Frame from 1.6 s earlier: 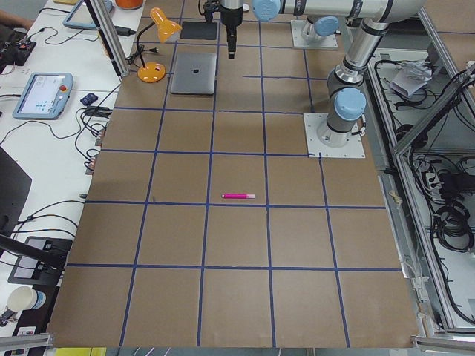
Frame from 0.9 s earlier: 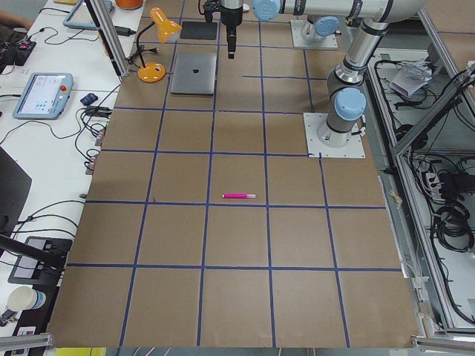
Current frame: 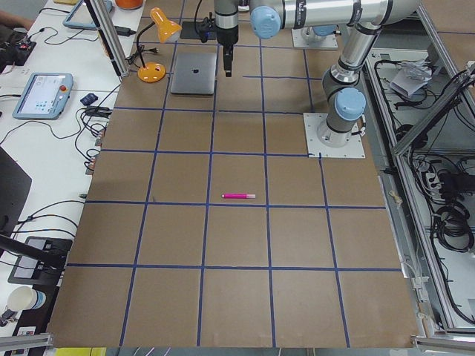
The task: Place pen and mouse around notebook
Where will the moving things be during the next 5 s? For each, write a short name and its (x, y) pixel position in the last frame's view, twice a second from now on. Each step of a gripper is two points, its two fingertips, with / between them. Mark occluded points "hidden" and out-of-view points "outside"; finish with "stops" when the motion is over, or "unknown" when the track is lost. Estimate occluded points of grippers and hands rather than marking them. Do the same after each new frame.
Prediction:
pink pen: (238, 196) (238, 196) (238, 196) (238, 196) (238, 196) (238, 191) (237, 186) (237, 181) (235, 132) (237, 98) (238, 74)
white computer mouse: (240, 7) (240, 7) (240, 7) (240, 7) (240, 7) (238, 6) (237, 4) (235, 2) (213, 4) (204, 14) (198, 22)
right gripper: (229, 76)/(228, 70) (231, 132)/(231, 124) (234, 187)/(233, 178) (238, 202)/(236, 190) (241, 210)/(240, 195) (240, 202)/(239, 191) (238, 194)/(237, 186) (237, 186)/(236, 181) (235, 136)/(234, 132) (239, 100)/(235, 98) (241, 74)/(236, 73)
left gripper: outside outside outside outside (240, 10)/(240, 3) (238, 9)/(238, 2) (237, 8)/(237, 1) (235, 7)/(235, 1) (214, 9)/(214, 3) (204, 18)/(204, 12) (197, 26)/(197, 19)

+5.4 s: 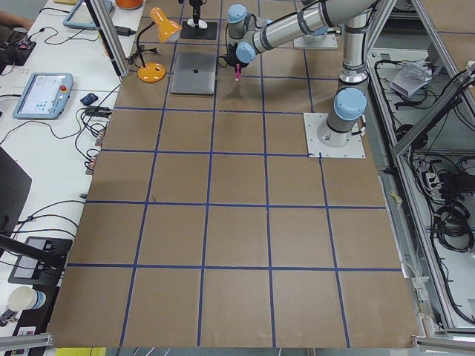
right gripper: (240, 71)/(235, 71) (240, 75)/(234, 74) (239, 78)/(232, 77) (238, 81)/(227, 77) (236, 84)/(222, 77) (235, 85)/(218, 75) (231, 75)/(220, 67) (226, 65)/(222, 59) (224, 60)/(222, 55) stops

